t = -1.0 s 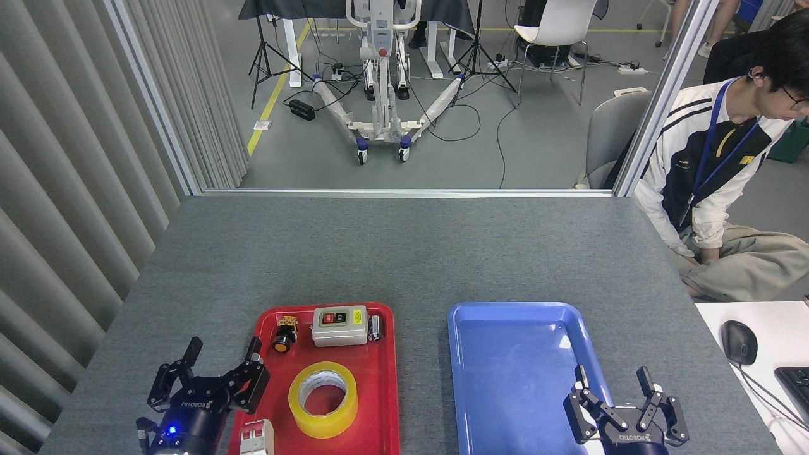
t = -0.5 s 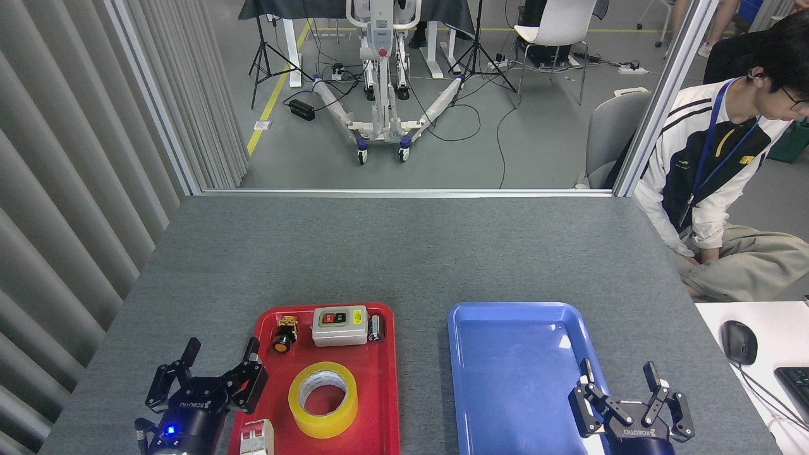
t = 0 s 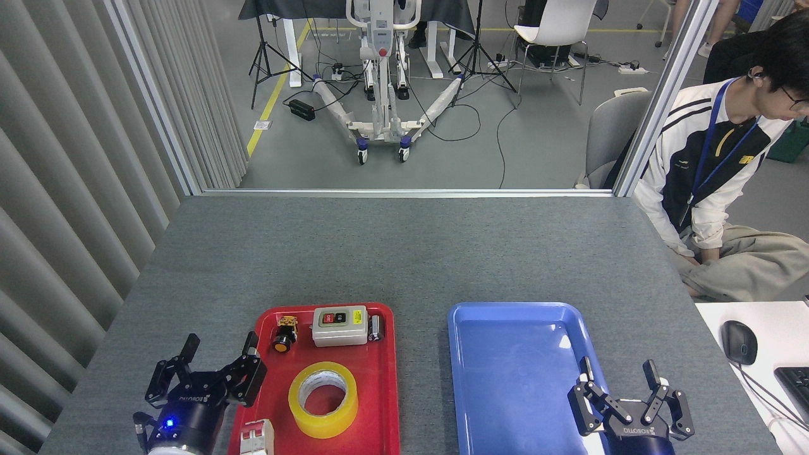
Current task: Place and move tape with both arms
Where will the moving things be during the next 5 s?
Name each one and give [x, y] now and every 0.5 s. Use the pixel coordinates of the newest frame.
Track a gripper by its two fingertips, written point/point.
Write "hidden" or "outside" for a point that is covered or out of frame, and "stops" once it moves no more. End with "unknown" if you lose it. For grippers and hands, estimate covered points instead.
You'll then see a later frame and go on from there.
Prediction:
yellow tape roll: [324, 399] [324, 399] [324, 399] [324, 399] [324, 399] [324, 403] [407, 373] [458, 380] [471, 387] [476, 399] [480, 402]
robot's left gripper: [196, 333]/[250, 330] [219, 326]/[269, 325] [255, 328]/[302, 340] [258, 358]/[303, 369] [273, 365]/[316, 382] [304, 391]/[304, 391] [394, 351]/[394, 351] [453, 364]/[453, 364] [462, 367]/[462, 367] [470, 379]/[470, 379] [449, 376]/[466, 402]
robot's right gripper: [644, 360]/[585, 358] [640, 360]/[581, 359] [639, 360]/[580, 359] [639, 363]/[580, 362] [635, 363]/[577, 363] [635, 363]/[576, 363] [636, 362]/[577, 362] [569, 375]/[530, 418] [521, 395]/[488, 449] [463, 428]/[460, 435] [462, 435]/[462, 435]

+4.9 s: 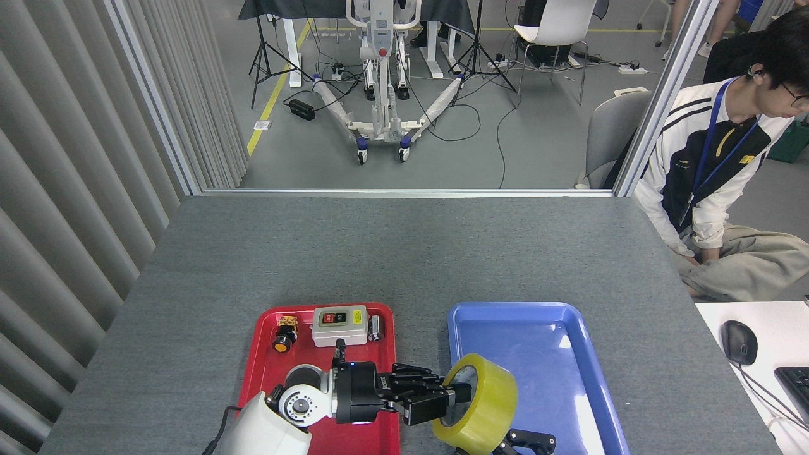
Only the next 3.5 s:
yellow tape roll: [475, 404] [518, 379] [566, 339] [569, 371] [565, 377] [555, 357] stops
robot's left gripper: [451, 376]/[468, 401] [405, 322]/[414, 328] [277, 322]/[321, 328] [226, 323]/[276, 321] [217, 318]/[270, 318] stops
robot's right gripper: [461, 436]/[461, 436] [499, 404]/[499, 404] [546, 352]/[538, 357] [566, 379]/[531, 394] [577, 371]/[532, 385] [577, 371]/[531, 385] [622, 344]/[565, 348] [631, 348]/[573, 348]

